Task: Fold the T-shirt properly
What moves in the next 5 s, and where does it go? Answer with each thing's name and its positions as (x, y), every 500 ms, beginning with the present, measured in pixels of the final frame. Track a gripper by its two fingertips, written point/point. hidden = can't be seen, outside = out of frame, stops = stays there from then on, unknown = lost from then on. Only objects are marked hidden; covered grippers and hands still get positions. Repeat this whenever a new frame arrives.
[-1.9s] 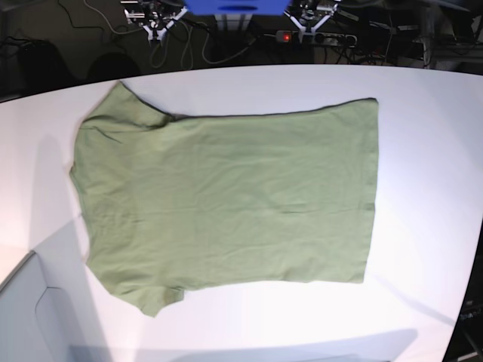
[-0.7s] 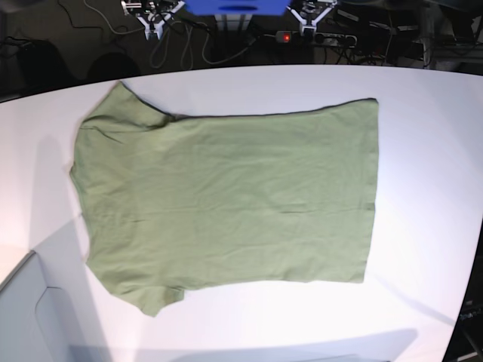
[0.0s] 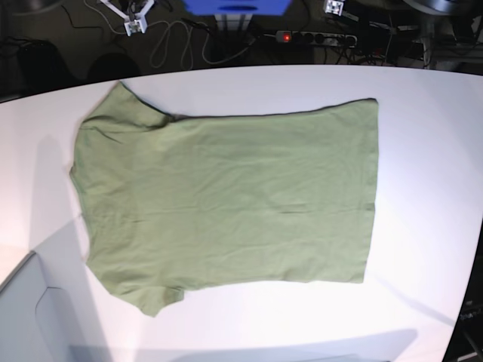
robot's left gripper: outside (353, 32)/(345, 30) (400, 77)/(377, 78) (400, 95)/(379, 97) (393, 99)/(373, 102) (382, 102)/(377, 102) (381, 102)/(380, 102) (380, 101)/(379, 101) (381, 99)/(380, 99) (381, 97)/(380, 97) (385, 93)/(383, 93)
robot's right gripper: (143, 11)/(142, 11) (117, 41)/(116, 41) (127, 57)/(106, 60) (131, 70)/(106, 76) (130, 74)/(106, 80) (112, 82)/(87, 86) (111, 101)/(82, 105) (112, 97)/(85, 99) (121, 97)/(111, 98) (112, 94)/(110, 94) (94, 107)/(92, 107)

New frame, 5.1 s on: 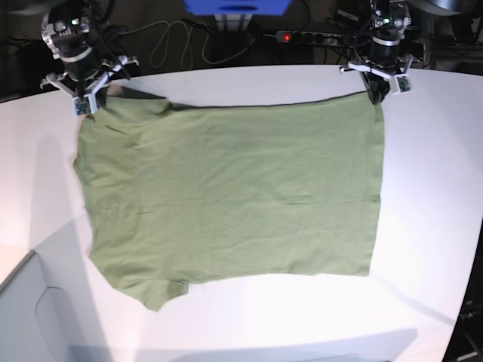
green T-shirt: (227, 192) (228, 194) (229, 201) (231, 212) (233, 218) stops
robot's left gripper: (386, 93)/(385, 94) (388, 115)/(387, 115) (393, 152)/(392, 152) (390, 177)/(389, 177) (400, 185)/(399, 185) (403, 188)/(402, 188) (405, 198)/(404, 198) (416, 191)/(402, 196) (421, 162)/(409, 168) (417, 166)/(404, 172) (405, 163)/(392, 169)
robot's right gripper: (93, 109)/(92, 109) (99, 144)/(97, 144) (99, 181)/(98, 181) (101, 207)/(100, 208) (114, 223)/(112, 223) (122, 223)/(121, 223) (126, 214)/(125, 214) (125, 207)/(101, 211) (116, 173)/(92, 177) stops

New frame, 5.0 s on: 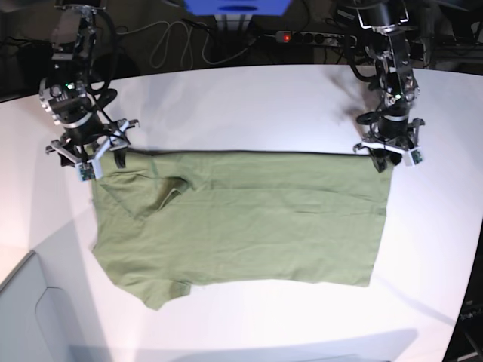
green T-shirt: (234, 219) (234, 219) (234, 219) (234, 219) (234, 214) (236, 196) (236, 180) (232, 165) (229, 150) stops
robot's left gripper: (405, 163)/(392, 169) (398, 163)/(396, 163) (398, 163)/(397, 163) (398, 162)/(397, 162) (398, 155)/(397, 156) (413, 142)/(411, 142) (402, 112)/(401, 112) (401, 89)/(400, 89) (398, 78)/(396, 79) (423, 82)/(405, 89) (451, 152)/(431, 163)
robot's right gripper: (114, 171)/(89, 176) (87, 167)/(69, 169) (89, 158)/(72, 160) (96, 159)/(85, 160) (83, 163)/(81, 163) (85, 147)/(83, 148) (87, 120)/(85, 121) (72, 105)/(70, 106) (72, 101)/(70, 102) (77, 101)/(49, 108) (74, 117)/(45, 123)

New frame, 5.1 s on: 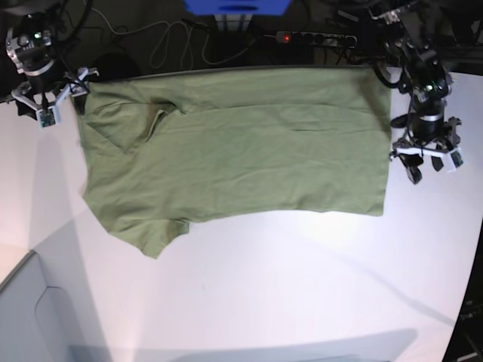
robot's left gripper: (447, 164)/(428, 176) (418, 203)/(400, 213) (407, 206)/(389, 215) (408, 207)/(393, 214) (406, 207)/(393, 214) (406, 207)/(392, 214) (399, 209)/(384, 215) (388, 210)/(385, 211) (383, 209)/(382, 210) (384, 206)/(383, 206) (384, 205)/(383, 205)
robot's right gripper: (73, 117)/(43, 123) (72, 112)/(43, 118) (72, 115)/(43, 121) (72, 123)/(43, 128) (70, 133)/(41, 138) (70, 134)/(41, 139) (70, 134)/(41, 139) (70, 134)/(41, 139) (74, 176)/(44, 181) (122, 249)/(97, 253) (149, 252)/(126, 258)

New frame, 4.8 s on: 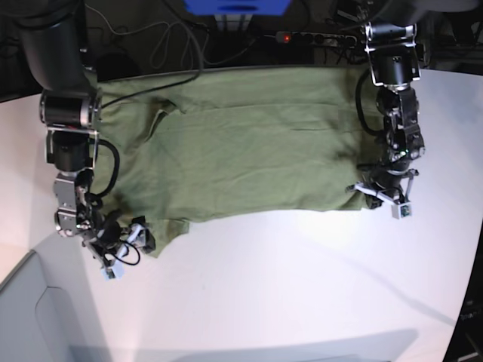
green T-shirt: (229, 149) (230, 149) (230, 150) (230, 151) (228, 148) (228, 141) (227, 133) (226, 129) stops
robot's left gripper: (384, 206)/(383, 206) (384, 205)/(383, 205) (384, 205)/(383, 205) (386, 209)/(385, 210) (398, 203)/(397, 203) (391, 188)/(390, 188) (396, 172)/(395, 172) (393, 160)/(392, 160) (390, 147)/(389, 148) (388, 143)/(387, 144) (388, 143)/(387, 143)
robot's right gripper: (145, 251)/(122, 256) (151, 245)/(128, 251) (136, 250)/(136, 250) (128, 258)/(128, 258) (115, 244)/(114, 244) (117, 217)/(116, 217) (102, 197)/(101, 198) (99, 194)/(98, 194) (100, 188)/(99, 189) (103, 183)/(96, 186) (98, 193)/(72, 200)

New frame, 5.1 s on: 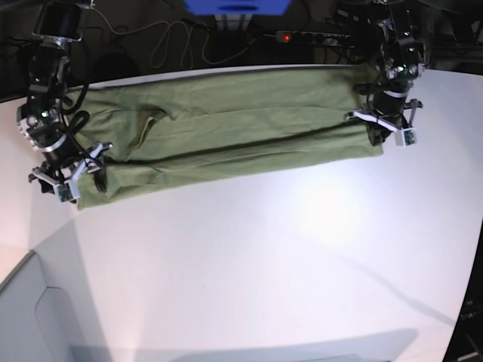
robot's left gripper: (388, 143)/(387, 143) (394, 140)/(381, 143) (397, 148)/(384, 151) (395, 147)/(381, 151) (403, 149)/(377, 155) (404, 151)/(377, 156) (404, 149)/(377, 155) (404, 149)/(377, 154) (404, 149)/(377, 154) (407, 144)/(381, 150) (402, 144)/(377, 151)
robot's right gripper: (97, 195)/(71, 203) (115, 191)/(91, 200) (104, 196)/(103, 196) (107, 174)/(106, 174) (105, 163)/(91, 170) (108, 176)/(92, 184) (113, 173)/(93, 182) (105, 171)/(104, 172) (103, 159)/(100, 161) (109, 153)/(87, 164) (108, 152)/(86, 163)

